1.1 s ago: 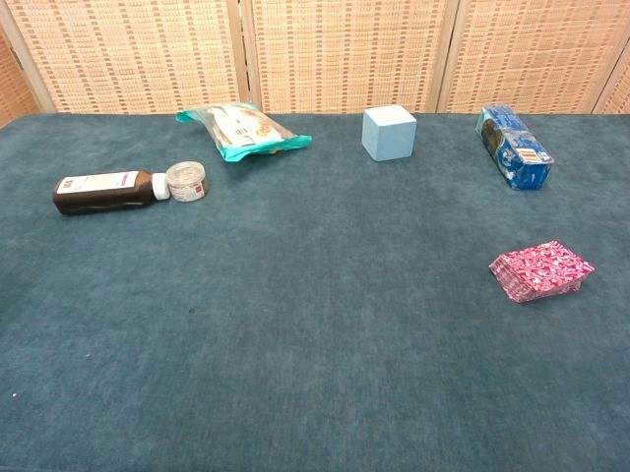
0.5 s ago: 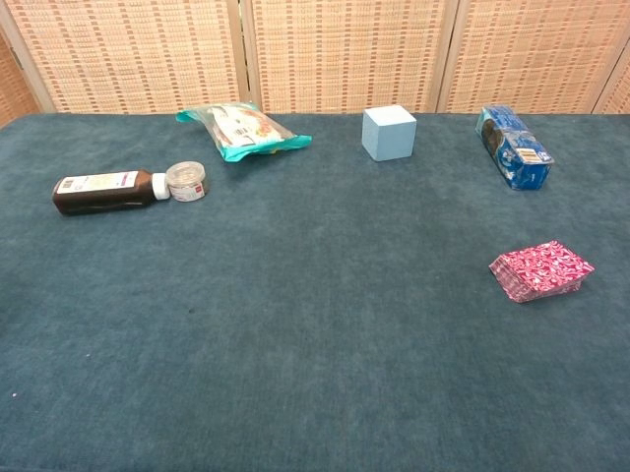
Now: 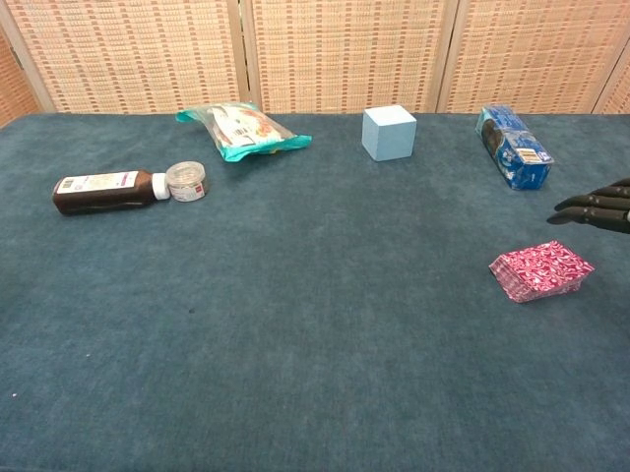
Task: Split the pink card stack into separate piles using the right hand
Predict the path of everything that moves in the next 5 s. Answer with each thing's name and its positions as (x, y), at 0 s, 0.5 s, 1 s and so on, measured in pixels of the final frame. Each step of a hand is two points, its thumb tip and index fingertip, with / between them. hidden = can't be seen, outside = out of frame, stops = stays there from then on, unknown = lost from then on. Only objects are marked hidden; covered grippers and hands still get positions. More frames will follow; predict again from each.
pink patterned card pile: (543, 267) (543, 267) (543, 267) (543, 267) (544, 267) (544, 267) (542, 266) (533, 263) (497, 292) (460, 336) (463, 338)
right robot hand: (628, 299)/(547, 220) (586, 305)/(509, 231) (562, 301)/(499, 240) (553, 295)/(506, 253) (552, 292)/(512, 256) (549, 292)/(510, 257) (545, 289)/(508, 254) (537, 288)/(499, 250) (503, 319)/(461, 276) (476, 361)/(416, 300) (515, 334)/(438, 255)

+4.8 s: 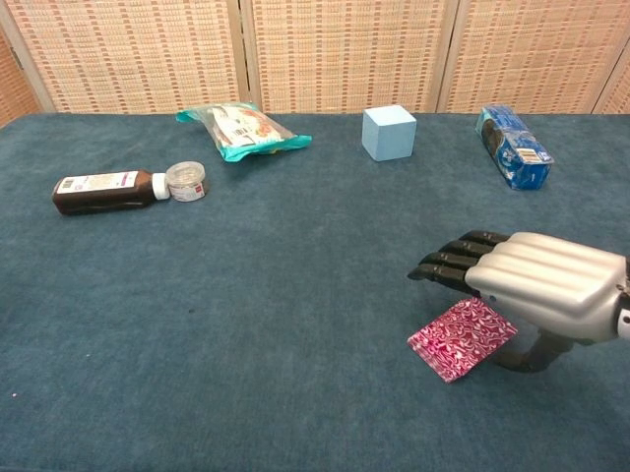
pink patterned card pile: hidden (535, 273) (535, 273) (535, 273) (539, 276) (539, 276) (539, 276) (531, 267) (457, 274) (430, 279) (428, 279)
right robot hand: (488, 358)/(408, 276) (554, 299)/(482, 224) (564, 299)/(499, 232) (553, 301)/(500, 246) (547, 300)/(506, 261) (545, 301)/(508, 264) (542, 299)/(508, 262) (534, 292)/(499, 252) (464, 300)/(427, 259) (438, 303)/(384, 235) (533, 292)/(468, 200)

